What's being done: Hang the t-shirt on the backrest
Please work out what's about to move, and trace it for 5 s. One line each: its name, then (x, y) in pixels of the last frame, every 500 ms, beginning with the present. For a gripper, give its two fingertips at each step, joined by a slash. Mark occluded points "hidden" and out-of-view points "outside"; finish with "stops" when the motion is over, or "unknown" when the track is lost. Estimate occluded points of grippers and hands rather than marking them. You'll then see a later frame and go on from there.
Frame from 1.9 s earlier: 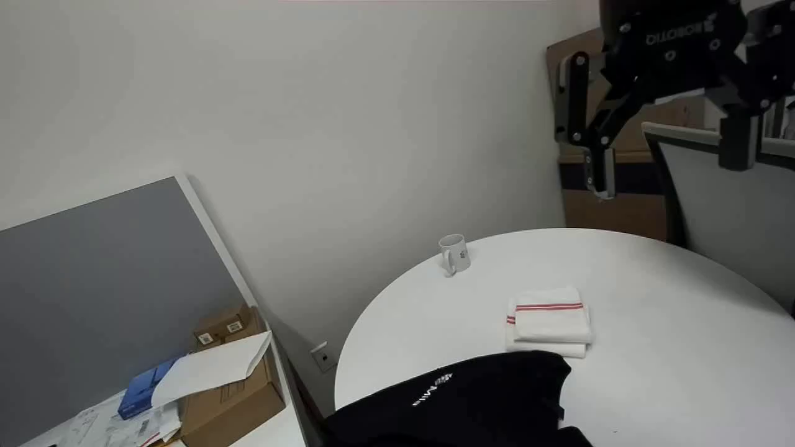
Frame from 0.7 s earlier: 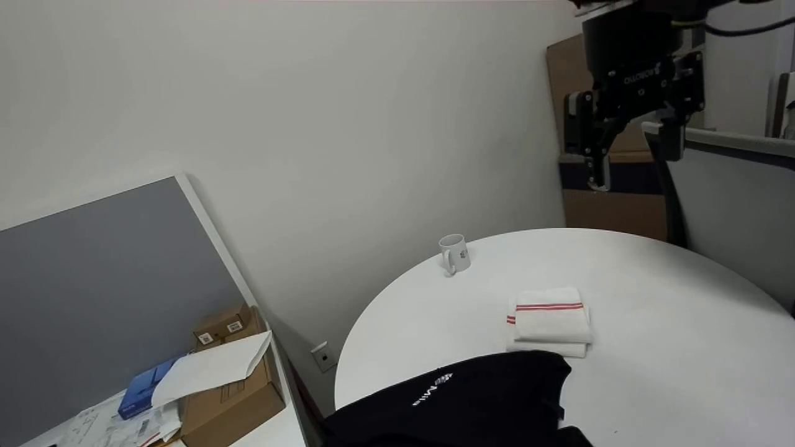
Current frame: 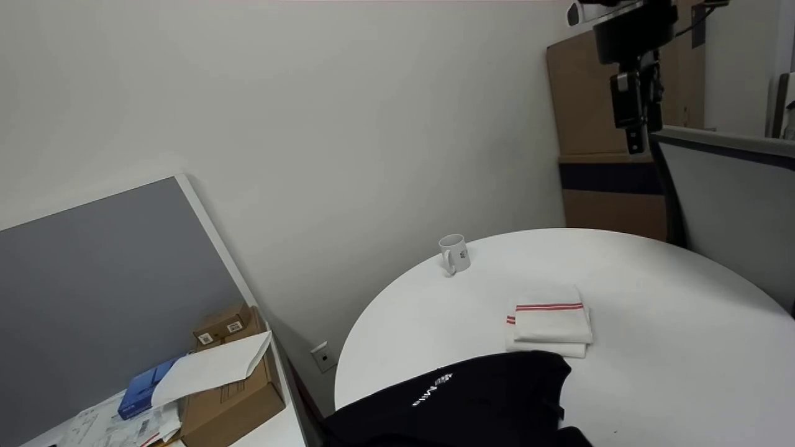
gripper: (653, 131)/(640, 155) (648, 131)/(666, 150) (642, 167)/(680, 182) (637, 207)/(680, 227) (631, 251)/(672, 279) (630, 247)/(669, 275) (577, 257)/(613, 285) (556, 307)/(597, 336) (516, 340)/(555, 373) (517, 348)/(557, 381) (520, 363)/(542, 383)

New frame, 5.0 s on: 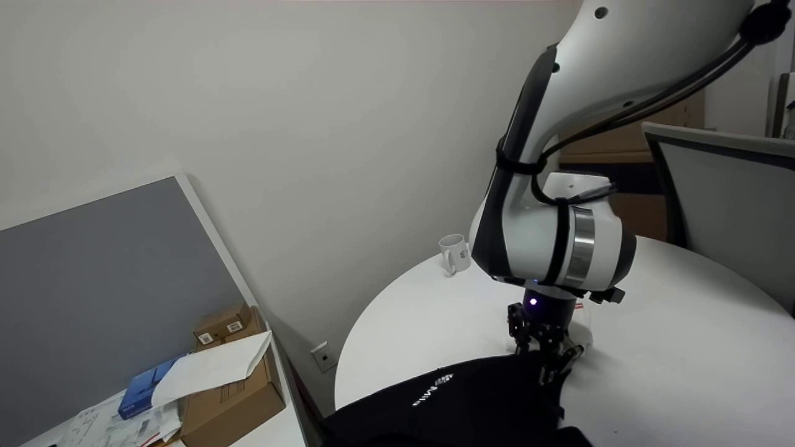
black t-shirt: (462, 417) (465, 413) (487, 386) (473, 301) (459, 215) (453, 137) (503, 126) (559, 131) (617, 132) (667, 140) (689, 139)
gripper: (520, 363)/(542, 383) (529, 359)/(531, 361) (526, 297)/(527, 298) (496, 205)/(497, 207) (439, 66)/(439, 67) outside outside outside outside outside (743, 36)/(742, 36)

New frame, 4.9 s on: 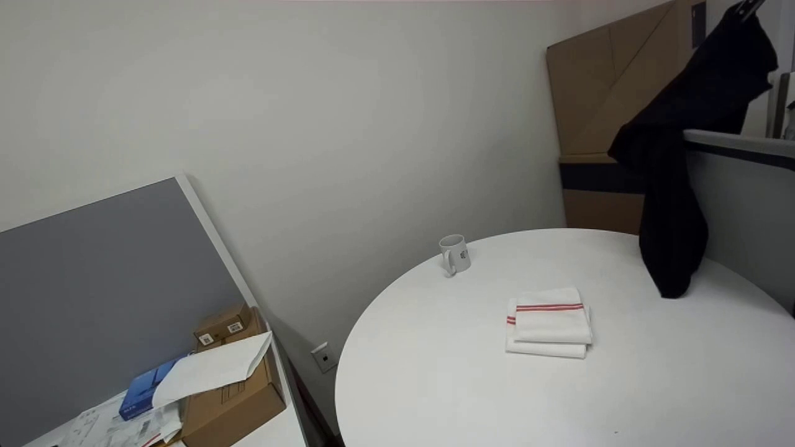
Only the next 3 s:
black t-shirt: (689, 135) (683, 163) (675, 175) (667, 183) stops
gripper: (740, 26)/(739, 26) (773, 69)/(764, 70) (772, 51)/(753, 54) (748, 9)/(727, 16) (631, 56)/(621, 58) (559, 107)/(546, 119) (560, 139)/(543, 161)

